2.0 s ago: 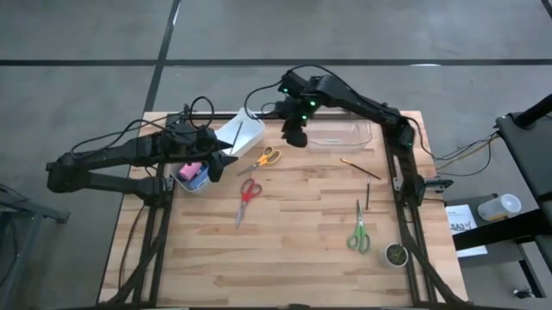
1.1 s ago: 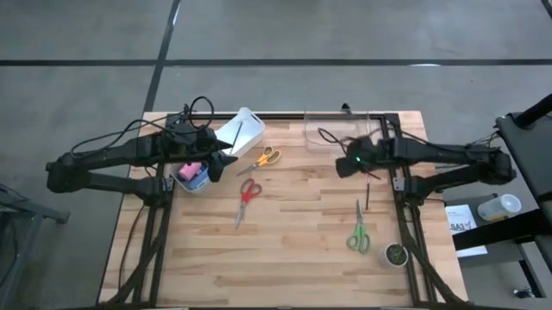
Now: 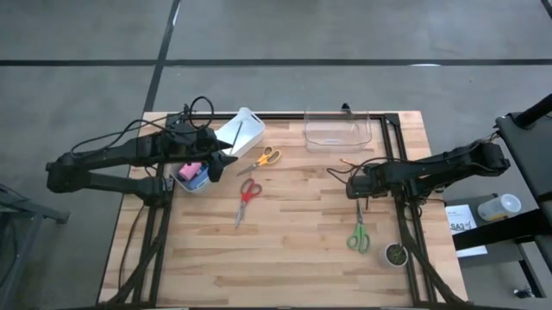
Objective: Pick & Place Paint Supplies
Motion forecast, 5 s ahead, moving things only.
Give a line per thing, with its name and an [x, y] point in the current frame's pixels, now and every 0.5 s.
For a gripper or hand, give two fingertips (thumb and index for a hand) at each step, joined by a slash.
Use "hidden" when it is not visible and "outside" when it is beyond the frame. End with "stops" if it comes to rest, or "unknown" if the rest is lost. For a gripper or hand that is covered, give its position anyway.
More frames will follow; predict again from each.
short dark paintbrush: [367, 194] [367, 194] [366, 194] [366, 194] [365, 194] [363, 193] [356, 193] hidden hidden hidden hidden
robot's right gripper: [364, 193]/[370, 193] [364, 195]/[371, 194] [361, 194]/[367, 194] [362, 194]/[364, 194] [363, 194]/[363, 194] [361, 193]/[362, 193] [350, 189]/[350, 189] [319, 170]/[319, 170] [296, 151]/[296, 151] [259, 130]/[259, 130] [243, 128]/[242, 128]

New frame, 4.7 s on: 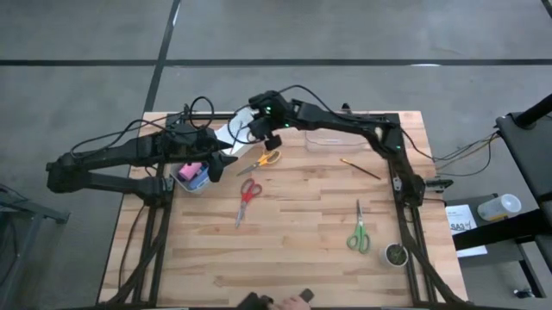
human hand: [268, 306]/[278, 301] [265, 303]/[275, 299] [261, 299]/[273, 296] [258, 296]/[270, 294] outside outside outside outside outside outside outside
robot's right gripper: [249, 125]/[249, 125] [241, 130]/[241, 130] [244, 134]/[242, 130] [244, 135]/[241, 128] [253, 136]/[253, 129] [285, 132]/[286, 125] [322, 138]/[325, 132] [360, 160]/[365, 156] [369, 174]/[374, 171] [365, 166]/[371, 165] [364, 169]/[370, 169]

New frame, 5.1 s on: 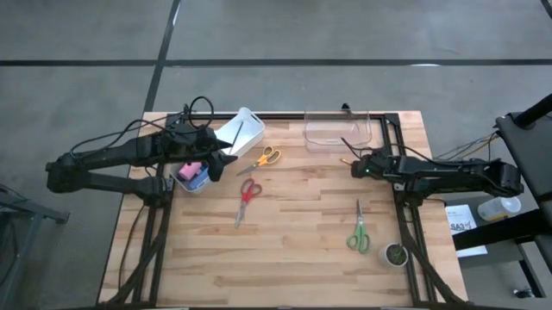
yellow-tipped paintbrush: [361, 169] [342, 184] [342, 184] [342, 184] [342, 184] [342, 184] [343, 184] [343, 184] hidden hidden hidden
robot's right gripper: [363, 170]/[369, 170] [344, 172]/[349, 170] [333, 178]/[336, 173] [332, 183]/[334, 177] [335, 185]/[337, 180] [336, 186]/[337, 180] [336, 182]/[337, 182] [336, 182]/[336, 182] [332, 181]/[332, 181] [319, 175]/[319, 175] [302, 147]/[302, 147]

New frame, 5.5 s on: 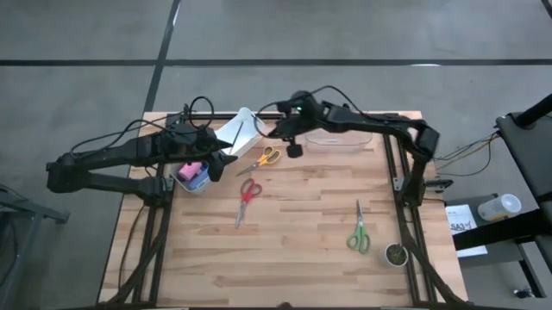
yellow-tipped paintbrush: [267, 136] [245, 134] [239, 133] [239, 135] [239, 136] [239, 137] [239, 139] [239, 140] [239, 140] hidden hidden
human hand: outside [269, 307]/[279, 302] [259, 297]/[270, 292] [258, 296]/[269, 290] [257, 294]/[268, 288] [256, 293]/[267, 287] [255, 292]/[266, 286] [254, 291]/[264, 284] [252, 292]/[264, 287] [254, 294]/[265, 289] outside
robot's right gripper: [269, 136]/[268, 136] [245, 134]/[245, 134] [236, 133]/[236, 133] [238, 136]/[238, 136] [238, 137]/[238, 136] [236, 139]/[235, 139] [236, 139]/[236, 139] [236, 140]/[235, 139] [237, 142]/[233, 136] [234, 136]/[232, 129] [261, 146]/[258, 140]

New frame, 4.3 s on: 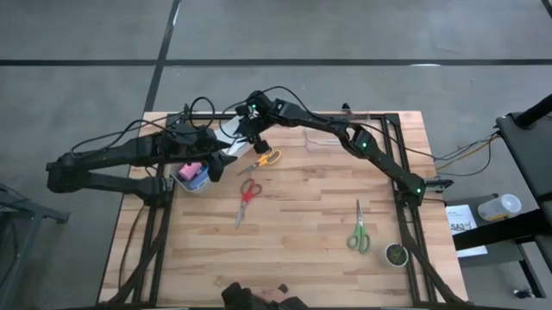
robot's right gripper: [236, 141]/[233, 135] [247, 139]/[245, 132] [265, 152]/[262, 146] [270, 157]/[267, 151] [278, 155]/[276, 149] [286, 160]/[285, 153] [280, 162]/[277, 155] [289, 163]/[290, 156] [326, 179]/[330, 174] [339, 213]/[345, 210] [346, 245]/[354, 244]

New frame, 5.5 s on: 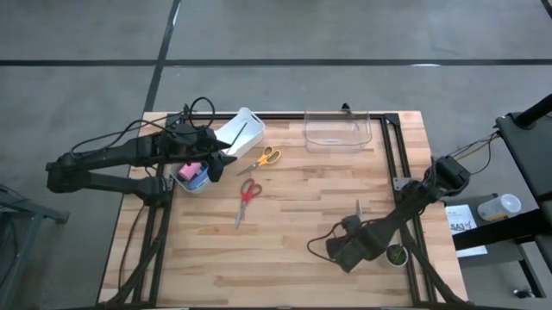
green-handled scissors: [359, 232] [359, 232] [359, 232] [359, 231] [359, 228] [354, 199] [358, 148] [358, 117] [340, 101] [340, 111] [338, 118]
robot's right gripper: [344, 246]/[352, 244] [344, 246]/[351, 244] [344, 246]/[351, 244] [347, 245]/[347, 245] [346, 245]/[347, 244] [344, 228]/[345, 228] [338, 162]/[338, 161] [344, 131]/[344, 130] [324, 120]/[324, 119] [330, 130]/[331, 130] [343, 144]/[343, 143]

